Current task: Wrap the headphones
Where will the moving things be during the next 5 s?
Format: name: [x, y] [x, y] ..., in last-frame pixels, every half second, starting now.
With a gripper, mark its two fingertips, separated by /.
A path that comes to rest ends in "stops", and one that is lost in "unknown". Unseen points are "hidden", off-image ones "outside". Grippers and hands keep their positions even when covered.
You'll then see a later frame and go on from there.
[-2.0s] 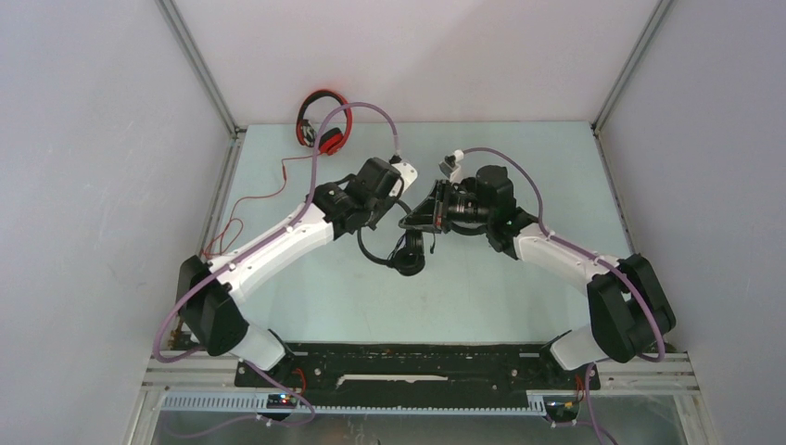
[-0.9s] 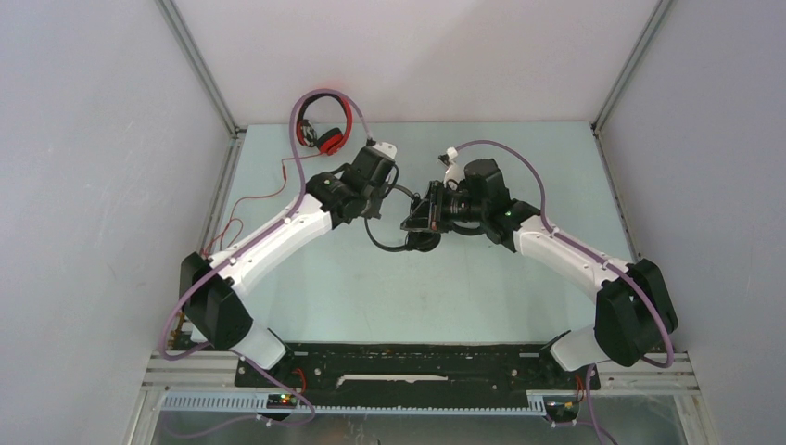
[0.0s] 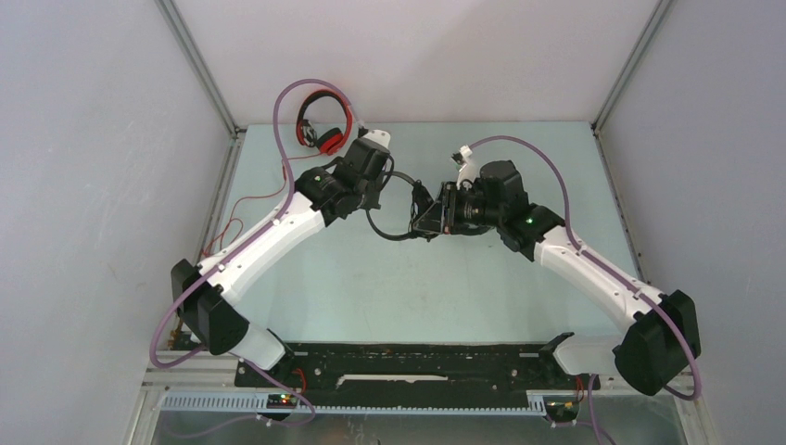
black headphones: [403, 207] [403, 206] [403, 203] [403, 202] [404, 201] [404, 200] [406, 196] [408, 193] [409, 192] [408, 196] [406, 210]
robot's right gripper: [414, 225]/[417, 225] [420, 222]/[421, 222] [402, 220]/[402, 220] [410, 217]/[413, 216] [416, 213]/[418, 212] [410, 219]/[410, 219] [416, 211]/[417, 210] [418, 209]/[421, 207] [420, 212]/[427, 208] [422, 214]/[428, 210] [434, 226]/[446, 218]

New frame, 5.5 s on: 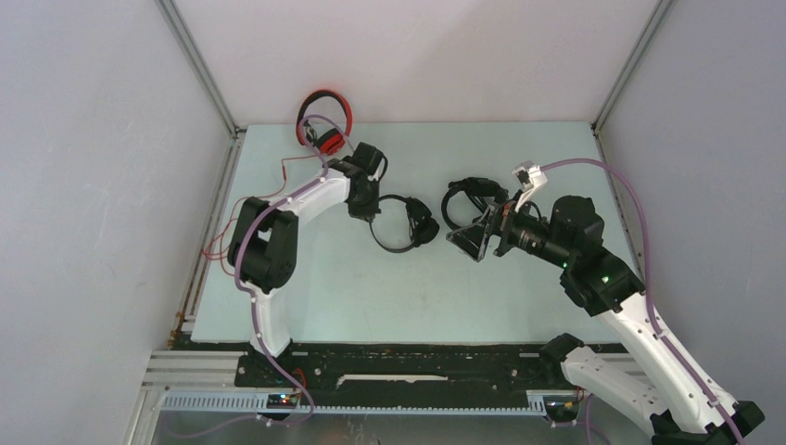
red headphones with red cable: [324, 122] [324, 122] [324, 122] [324, 122] [324, 122] [325, 121] [327, 119] [324, 88] [372, 123] [384, 139] [387, 146]
robot's left gripper: [371, 220]/[371, 220] [368, 222]/[371, 221] [356, 217]/[379, 216] [305, 160]/[336, 150] [291, 140]/[315, 127] [298, 135]/[313, 122] [309, 135]/[311, 133] [293, 95]/[297, 93] [336, 131]/[340, 129] [352, 141]/[356, 140] [354, 147]/[358, 147]
robot's right gripper: [448, 234]/[471, 221] [445, 233]/[469, 221] [445, 235]/[470, 223] [446, 234]/[470, 221] [446, 226]/[472, 215] [447, 218]/[474, 209] [448, 215]/[476, 207] [453, 210]/[482, 206] [446, 205]/[470, 196] [442, 209]/[460, 190] [430, 205]/[448, 187]

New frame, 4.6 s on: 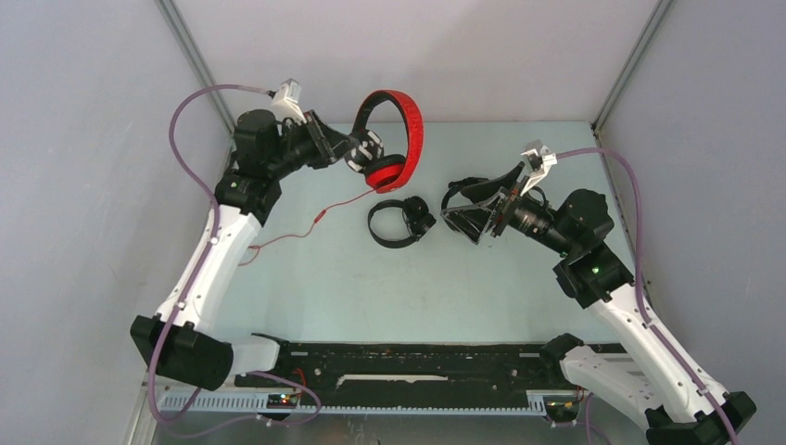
red headphones with red cable: [386, 141] [389, 149] [398, 161] [395, 158] [404, 174] [414, 190] [415, 204] [410, 218] [407, 228] [397, 196] [385, 149]
robot's left gripper: [352, 142]/[356, 141] [355, 148]/[359, 147] [374, 159]/[376, 159] [356, 154]/[361, 154] [356, 163]/[361, 163] [357, 171]/[381, 177] [358, 159]/[385, 183] [383, 177]/[400, 201] [391, 187]/[391, 187] [368, 170]/[368, 170] [340, 132]/[340, 132]
robot's right gripper: [442, 209]/[460, 190] [429, 205]/[447, 186] [419, 218]/[431, 184] [413, 189]/[433, 170] [411, 172]/[420, 170] [423, 172]/[431, 169] [427, 203]/[432, 200] [422, 213]/[426, 210] [420, 212]/[424, 210] [439, 181]/[458, 169] [441, 187]/[454, 174]

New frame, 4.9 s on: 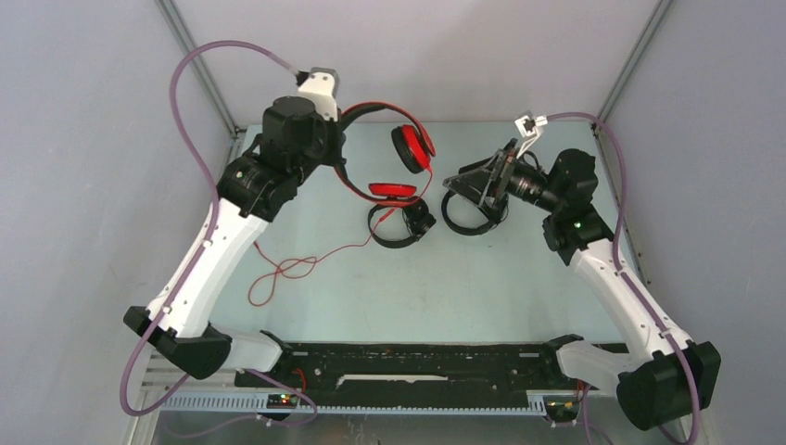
red headphones with red cable: [384, 154] [386, 113] [390, 111] [389, 106] [406, 154] [416, 209] [409, 248] [392, 251] [383, 239] [382, 220] [386, 203]
robot's left gripper: [343, 136]/[343, 136] [346, 102]/[346, 102] [360, 104]/[360, 104] [356, 99]/[356, 99] [380, 129]/[380, 129] [419, 188]/[419, 188] [408, 229]/[408, 229] [373, 233]/[373, 233] [352, 207]/[352, 207] [340, 193]/[340, 193] [350, 186]/[350, 186]
robot's right gripper: [444, 180]/[458, 170] [405, 213]/[419, 186] [403, 210]/[422, 186] [410, 233]/[413, 228] [413, 226]/[413, 226] [414, 221]/[414, 221] [432, 205]/[432, 205] [451, 186]/[451, 186] [442, 197]/[442, 197] [422, 213]/[422, 213] [392, 222]/[392, 222]

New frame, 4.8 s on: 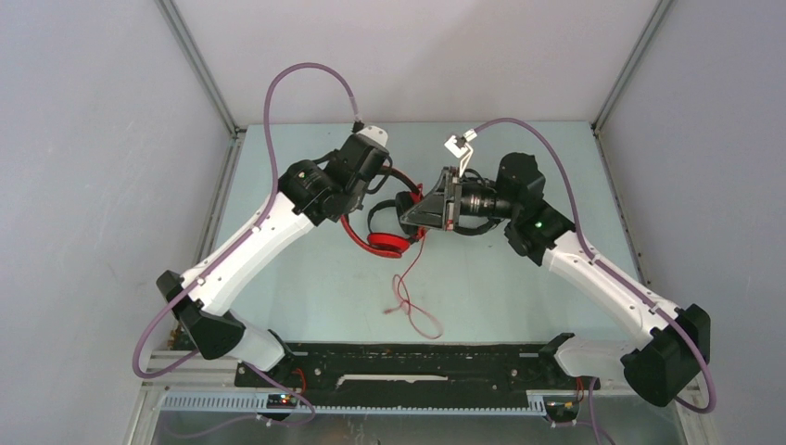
red headphones with red cable: [382, 211] [394, 184] [399, 166] [401, 154] [402, 146] [402, 143] [398, 138] [386, 129] [373, 121] [371, 120] [377, 126]
robot's left gripper: [344, 188]/[344, 188] [356, 176]/[356, 176] [357, 164]/[357, 164] [360, 156]/[360, 156] [372, 152]/[372, 152] [375, 151]/[375, 151] [367, 143]/[367, 143] [355, 131]/[355, 131] [341, 130]/[341, 130] [334, 128]/[334, 128] [342, 131]/[342, 131]
robot's right gripper: [400, 218]/[400, 218] [384, 227]/[385, 225] [383, 245]/[384, 242] [383, 254]/[385, 248] [388, 255]/[392, 247] [391, 262]/[396, 252] [400, 269]/[406, 258] [419, 272]/[425, 264] [444, 261]/[451, 256] [446, 264]/[455, 260] [440, 268]/[447, 261]

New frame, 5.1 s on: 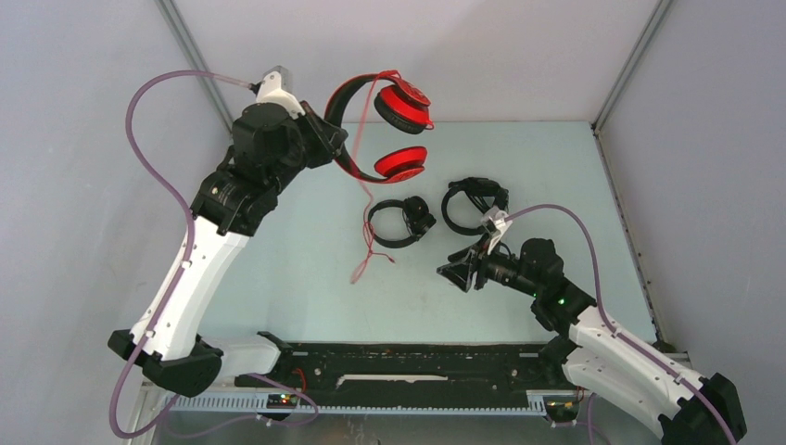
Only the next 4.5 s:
red headphones with red cable: [378, 128] [389, 133] [393, 129] [394, 128] [388, 124] [387, 123] [397, 172] [401, 230] [398, 228] [392, 223]
robot's left gripper: [343, 132]/[343, 132] [354, 136]/[354, 136] [362, 130]/[362, 130] [366, 130]/[366, 130] [355, 125]/[355, 125] [348, 117]/[348, 117] [388, 161]/[388, 161] [392, 189]/[392, 189] [391, 187]/[391, 187] [383, 181]/[383, 181]
robot's right gripper: [437, 268]/[447, 258] [399, 234]/[413, 206] [368, 210]/[383, 183] [346, 219]/[353, 194] [356, 231]/[356, 231] [395, 234]/[395, 234] [415, 216]/[415, 216] [434, 242]/[434, 242] [440, 255]/[440, 255] [437, 247]/[437, 247]

